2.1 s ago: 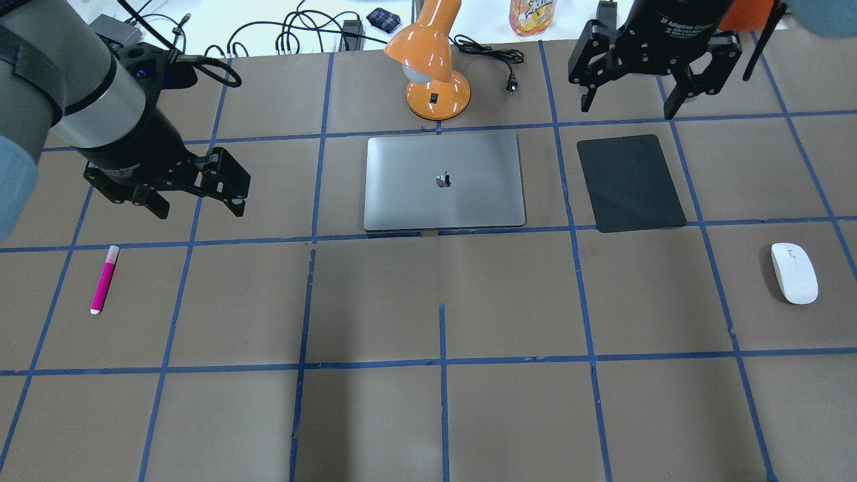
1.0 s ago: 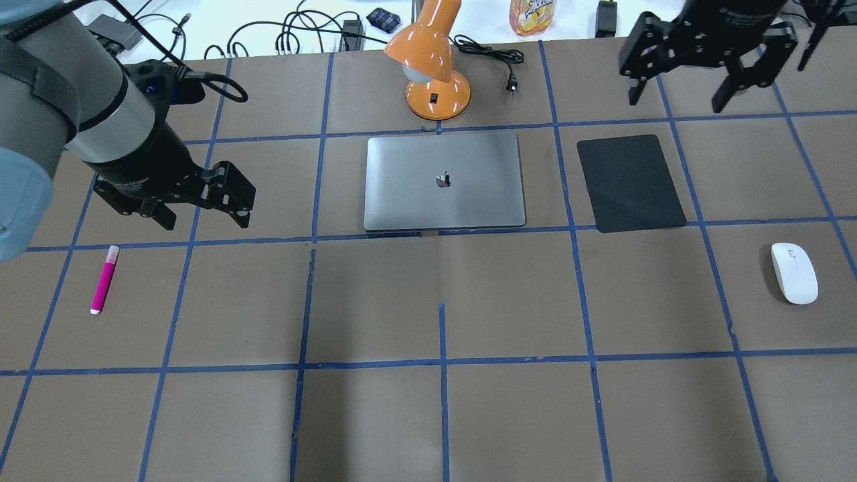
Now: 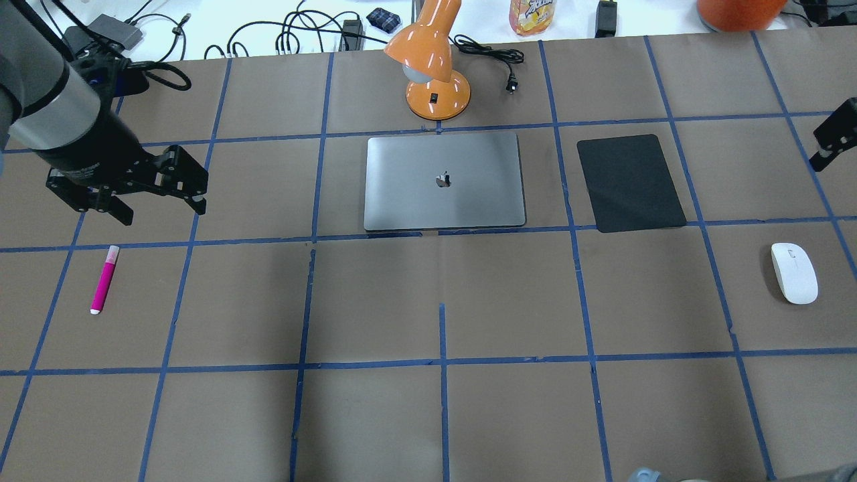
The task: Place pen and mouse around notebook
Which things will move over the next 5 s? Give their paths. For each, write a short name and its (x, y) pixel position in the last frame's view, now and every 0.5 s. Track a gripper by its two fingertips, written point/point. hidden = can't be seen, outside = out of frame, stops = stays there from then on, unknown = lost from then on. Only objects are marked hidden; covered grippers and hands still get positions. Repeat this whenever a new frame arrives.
pink pen: (104, 280) (104, 280) (104, 280) (104, 280) (104, 280) (104, 280) (104, 280) (104, 280) (104, 280) (95, 267) (112, 246)
white computer mouse: (794, 273) (794, 273) (794, 273) (795, 273) (790, 244) (754, 192) (676, 161) (642, 158) (628, 169) (625, 174) (625, 177)
robot's left gripper: (135, 220)/(201, 210) (74, 244)/(135, 230) (46, 261)/(100, 253) (58, 266)/(108, 260) (75, 265)/(121, 261) (85, 269)/(127, 266) (94, 272)/(121, 270) (99, 273)/(119, 271) (105, 273)/(113, 273) (90, 265)/(99, 264) (102, 240)/(111, 238)
robot's right gripper: (817, 167)/outside (790, 244)/(842, 246) (771, 272)/(819, 275) (772, 276)/(817, 278) (782, 264)/(816, 265) (736, 184)/(772, 180) (655, 157)/(686, 153) (612, 167)/(643, 165) (610, 173)/(640, 171) (611, 177)/(642, 176) (610, 175)/(656, 173)

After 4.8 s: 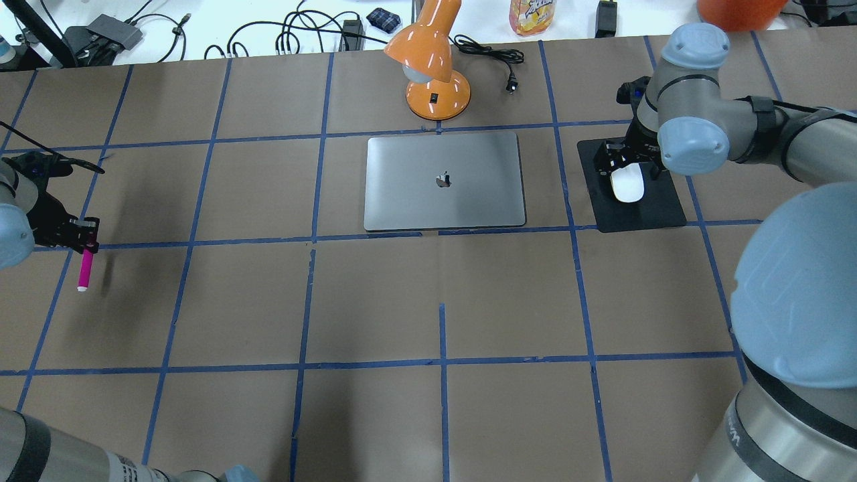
pink pen: (88, 257) (148, 228) (219, 216) (301, 223) (364, 237) (410, 257) (429, 274) (438, 271) stops
robot's left gripper: (87, 250)/(96, 250) (144, 222)/(152, 218) (212, 214)/(218, 208) (292, 225)/(297, 218) (358, 240)/(361, 232) (399, 261)/(400, 253) (420, 279)/(421, 270) (429, 273)/(430, 265) (430, 277)/(432, 261) (404, 275)/(421, 232) (334, 243)/(369, 207)
robot's right gripper: (608, 178)/(650, 176) (619, 159)/(669, 158) (585, 110)/(646, 111) (579, 72)/(656, 74) (579, 99)/(655, 101) (575, 104)/(650, 106) (574, 108)/(648, 110) stops

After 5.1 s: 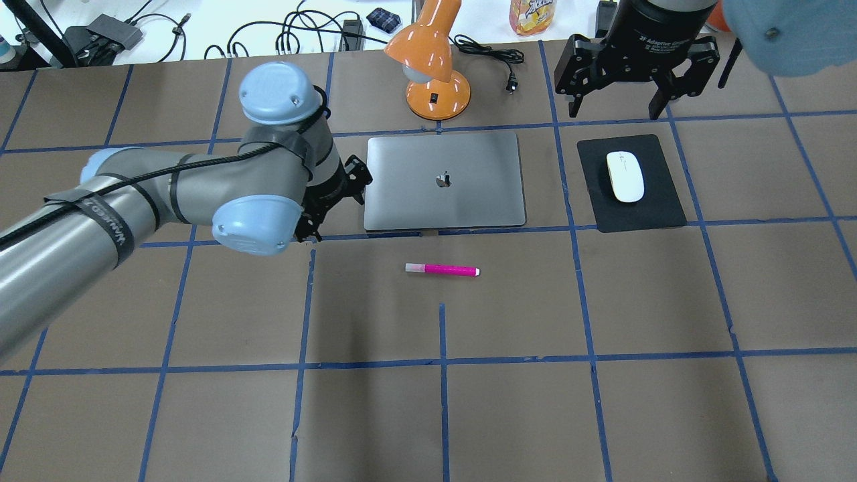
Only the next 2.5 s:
robot's left gripper: (319, 237)/(357, 204) (243, 213)/(299, 197) (188, 205)/(252, 198) (177, 212)/(244, 210) (177, 219)/(243, 219) (173, 221)/(240, 221)

